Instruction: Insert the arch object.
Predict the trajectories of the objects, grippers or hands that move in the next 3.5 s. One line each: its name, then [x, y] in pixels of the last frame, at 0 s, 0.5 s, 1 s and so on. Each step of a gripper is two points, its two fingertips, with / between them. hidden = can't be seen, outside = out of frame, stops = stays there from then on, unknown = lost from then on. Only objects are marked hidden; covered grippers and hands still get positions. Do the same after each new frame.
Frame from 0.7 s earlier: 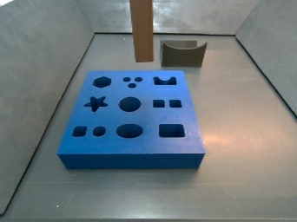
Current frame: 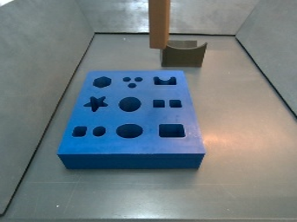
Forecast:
brown arch peg: [159, 6] [159, 12] [159, 25] [161, 37] [164, 44] [167, 51] [168, 61] [169, 71]
robot gripper: outside outside [169, 15]/[155, 10] [168, 22]/[158, 16] [167, 30]/[164, 23] [168, 38]/[168, 32] [170, 49]/[169, 42] [172, 59]/[171, 52]

